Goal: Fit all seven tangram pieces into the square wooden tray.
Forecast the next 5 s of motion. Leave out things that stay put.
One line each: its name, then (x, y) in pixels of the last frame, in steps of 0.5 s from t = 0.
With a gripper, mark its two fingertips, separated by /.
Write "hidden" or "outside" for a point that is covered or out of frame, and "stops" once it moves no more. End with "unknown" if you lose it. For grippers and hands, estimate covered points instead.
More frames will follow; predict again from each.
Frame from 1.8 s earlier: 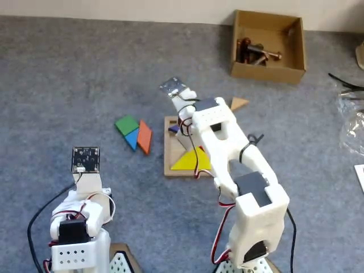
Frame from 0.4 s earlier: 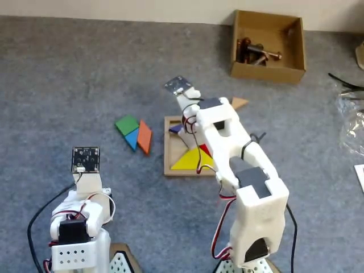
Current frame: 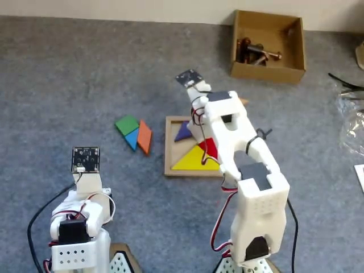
purple triangle: (185, 131) (185, 130) (179, 130) (177, 126) stops
right gripper: (196, 133)/(201, 130) (197, 130)/(202, 128) (183, 135)/(187, 132) (178, 132)/(183, 129) (177, 135)/(182, 132) (183, 127)/(187, 124) (201, 114)/(205, 112) (231, 113)/(236, 111) (253, 134)/(259, 132) (260, 159)/(266, 157) (260, 177)/(266, 176)

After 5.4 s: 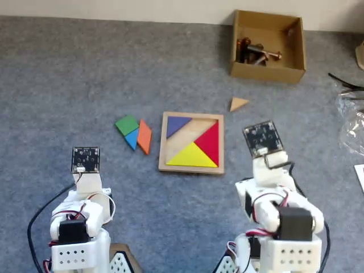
left gripper: (91, 200)/(85, 200) (91, 200)/(85, 200) (92, 199)/(86, 198) (93, 197)/(85, 195) (89, 189)/(77, 182) (86, 181)/(76, 163) (78, 163)/(63, 149) (90, 153)/(74, 141) (107, 147)/(92, 134) (121, 140)/(106, 129) (128, 135)/(114, 124)
right gripper: (258, 188)/(264, 186) (256, 195)/(262, 193) (258, 199)/(263, 198) (256, 203)/(262, 202) (258, 205)/(264, 204) (262, 205)/(268, 205) stops

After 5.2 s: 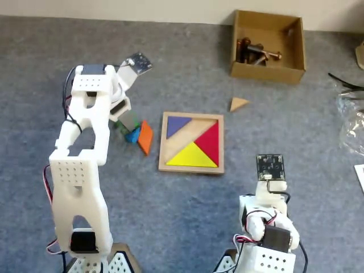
orange parallelogram: (146, 138) (146, 138) (146, 138) (146, 138) (146, 138) (145, 138) (144, 139) (143, 139) (141, 139) (138, 139) (148, 130)
small blue triangle: (133, 136) (134, 139) (134, 139) (134, 139) hidden (133, 139) (133, 139) (130, 140) (126, 140) (124, 140) hidden
green square: (127, 125) (127, 124) (128, 123) (129, 123) (127, 123) hidden (120, 125) (119, 124) stops
left gripper: (131, 133)/(117, 123) (143, 132)/(123, 119) (153, 135)/(128, 120) (158, 144)/(130, 128) (161, 152)/(131, 136) (157, 146)/(127, 132) (155, 146)/(126, 133) (153, 146)/(129, 135) (150, 145)/(130, 136) (147, 144)/(129, 136) (158, 136)/(140, 127)

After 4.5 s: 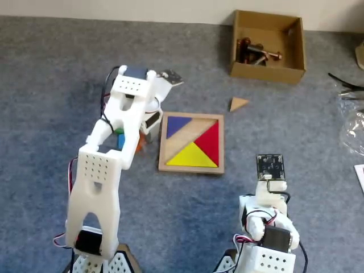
orange parallelogram: (138, 139) (148, 130) (152, 124) (146, 116) (139, 113) (139, 113) (147, 115) (163, 126) (148, 122) (136, 122) (137, 133)
left gripper: (147, 144)/(129, 136) (158, 136)/(140, 127) (162, 130)/(143, 120) (156, 118)/(138, 111) (152, 112)/(132, 107) (153, 112)/(131, 107) (162, 115)/(140, 110) (177, 131)/(156, 121) (161, 126)/(141, 117) (146, 123)/(125, 114) (145, 129)/(121, 117)

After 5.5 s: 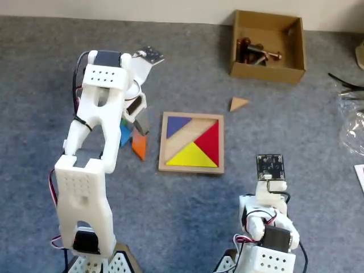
orange parallelogram: (139, 143) (139, 143) (139, 143) (139, 144) (138, 144) (138, 144) (137, 144) (137, 144) (136, 144) (134, 140) (133, 129)
left gripper: (144, 135)/(117, 119) (140, 135)/(112, 119) (145, 144)/(116, 127) (148, 147)/(122, 133) (146, 147)/(124, 136) (147, 148)/(125, 138) (149, 150)/(126, 139) (149, 151)/(127, 140) (143, 148)/(129, 140) (141, 145)/(128, 137) (141, 135)/(127, 125)

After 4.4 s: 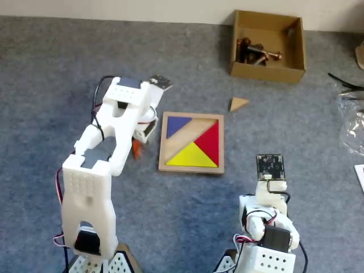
orange parallelogram: (135, 143) (130, 129) (148, 129) (165, 126) (174, 129) (184, 131) (190, 127) (193, 125) (194, 124) (196, 125) (197, 125)
left gripper: (142, 147)/(129, 140) (137, 134)/(123, 125) (159, 136)/(143, 125) (171, 135)/(160, 122) (176, 139)/(170, 124) (181, 143)/(181, 126) (187, 138)/(187, 122) (190, 136)/(190, 120) (192, 133)/(192, 118) stops

